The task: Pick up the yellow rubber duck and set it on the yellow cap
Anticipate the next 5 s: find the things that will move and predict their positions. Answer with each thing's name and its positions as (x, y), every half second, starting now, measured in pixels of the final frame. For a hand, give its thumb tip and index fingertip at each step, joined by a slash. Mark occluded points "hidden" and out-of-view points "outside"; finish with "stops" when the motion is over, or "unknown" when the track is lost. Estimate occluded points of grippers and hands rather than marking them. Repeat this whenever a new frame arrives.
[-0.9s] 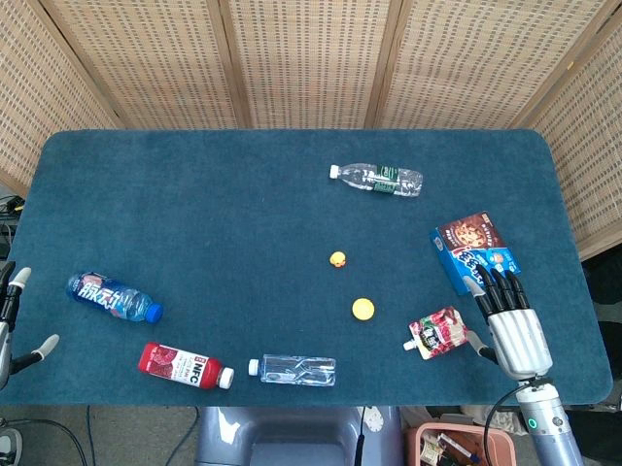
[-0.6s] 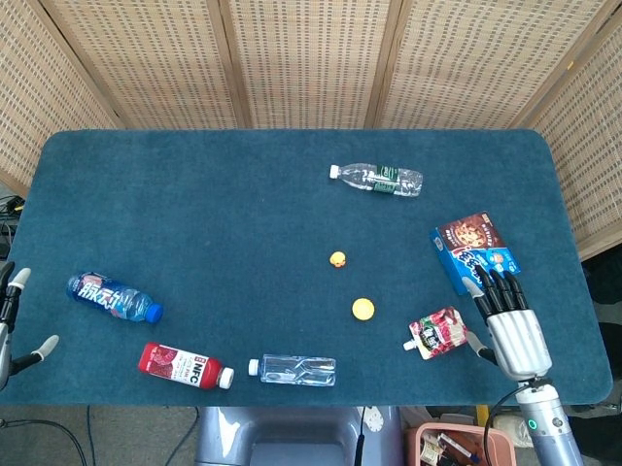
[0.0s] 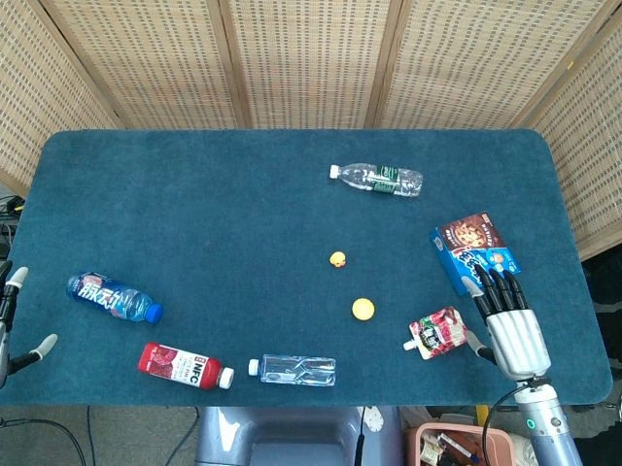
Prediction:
yellow rubber duck: (337, 259) (337, 259) (337, 259) (337, 259) hidden hidden (339, 261) (341, 266) (346, 286) (352, 305) (360, 309)
left robot hand: (55, 336)/(25, 269) (56, 335)/(27, 267) (52, 332)/(20, 264) (51, 331)/(19, 263) (48, 330)/(16, 261) (46, 328)/(13, 260) (47, 328)/(15, 260) (50, 329)/(19, 261) (58, 331)/(29, 264) (62, 334)/(35, 266) (61, 334)/(34, 266)
right robot hand: (466, 332)/(463, 278) (448, 313)/(441, 258) (374, 280)/(363, 245) (349, 274)/(337, 247) (338, 269)/(326, 248) (337, 267)/(327, 249) (340, 267)/(331, 252) (342, 272)/(333, 257) (347, 292)/(337, 275) (353, 311)/(343, 293) (361, 315)/(350, 296)

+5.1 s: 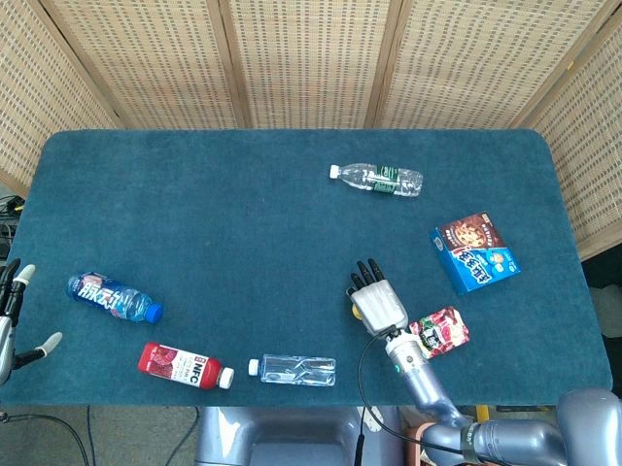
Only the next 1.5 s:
right robot hand: (363, 315)/(351, 296) (365, 315)/(350, 288) (391, 313)/(375, 272) (424, 312)/(412, 260)

